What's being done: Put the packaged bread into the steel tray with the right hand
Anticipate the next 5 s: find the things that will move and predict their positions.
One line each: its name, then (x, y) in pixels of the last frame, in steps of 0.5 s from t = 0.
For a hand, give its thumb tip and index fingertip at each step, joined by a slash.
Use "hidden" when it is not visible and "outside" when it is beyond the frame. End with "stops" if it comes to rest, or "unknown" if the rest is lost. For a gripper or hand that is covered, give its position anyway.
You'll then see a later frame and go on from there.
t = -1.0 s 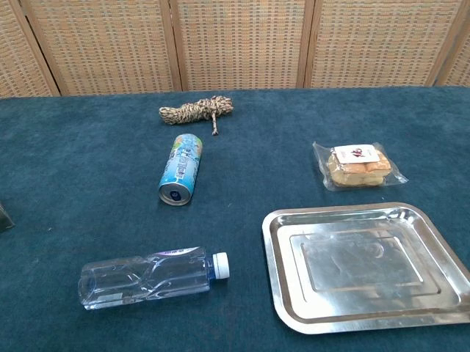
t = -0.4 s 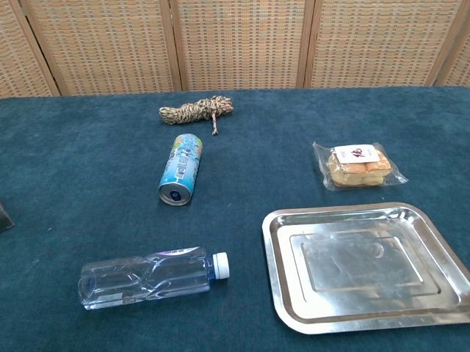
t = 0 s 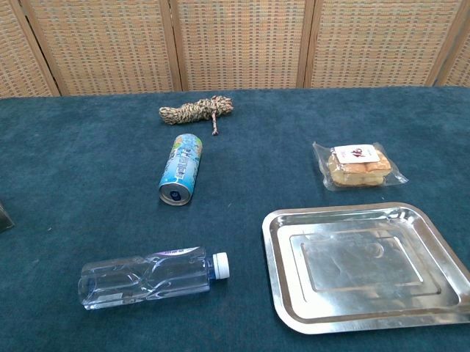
packaged bread: (358, 166) (358, 166) (358, 166) (358, 166) (358, 166) (358, 166) (358, 166) (358, 166) (365, 167) (375, 165) (388, 163)
right robot hand: outside outside (469, 182)/(441, 112) (441, 177)/(398, 111) (414, 177)/(374, 117) (390, 178)/(350, 124) (377, 179)/(338, 128) (375, 183)/(337, 136) (377, 184)/(354, 149) (388, 181)/(363, 145) (401, 181)/(374, 141)

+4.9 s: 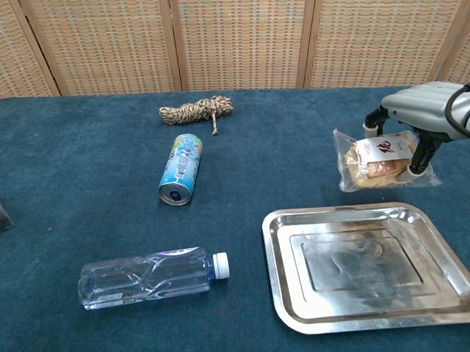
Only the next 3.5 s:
packaged bread: (384, 161) (401, 171) (408, 185) (408, 214) (399, 233) (390, 249) (389, 256) (389, 256)
right robot hand: (397, 179)/(370, 139) (415, 191)/(387, 147) (423, 208)/(394, 159) (424, 241)/(394, 186) (415, 260)/(385, 204) (411, 264)/(368, 188) (418, 209)/(371, 120) (458, 163)/(409, 73)

